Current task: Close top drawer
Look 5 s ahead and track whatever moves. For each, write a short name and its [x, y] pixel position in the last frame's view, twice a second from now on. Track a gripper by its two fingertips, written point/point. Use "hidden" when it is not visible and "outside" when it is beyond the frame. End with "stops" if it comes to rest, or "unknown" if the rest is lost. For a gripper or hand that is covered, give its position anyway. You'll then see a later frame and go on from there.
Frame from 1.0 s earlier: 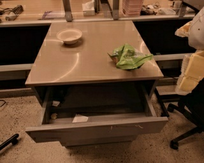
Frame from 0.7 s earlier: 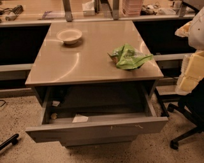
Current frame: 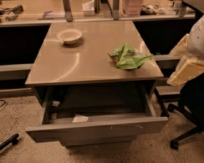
robot gripper with yellow padded fingers: [170, 54]/[168, 82] [160, 84]/[160, 90] [157, 93]/[157, 98] [156, 101]/[156, 106] [154, 123]/[154, 127] [151, 136]/[151, 141] [148, 136]/[148, 141] [142, 134]/[142, 139] [132, 129]/[133, 132] [130, 126]/[130, 130] [130, 121]/[130, 125]

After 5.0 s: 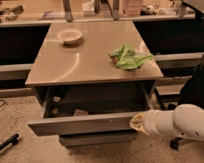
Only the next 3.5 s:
gray cabinet drawer: [97, 108] [96, 104] [96, 102] [96, 101] [96, 99] [96, 98] stops
robot gripper with yellow padded fingers: [130, 121]/[130, 125] [131, 111]/[131, 115] [131, 107]/[130, 110] [129, 107]/[129, 110] [128, 105]/[128, 108] [127, 103]/[127, 106] [127, 102]/[127, 105] [125, 105]/[125, 109]

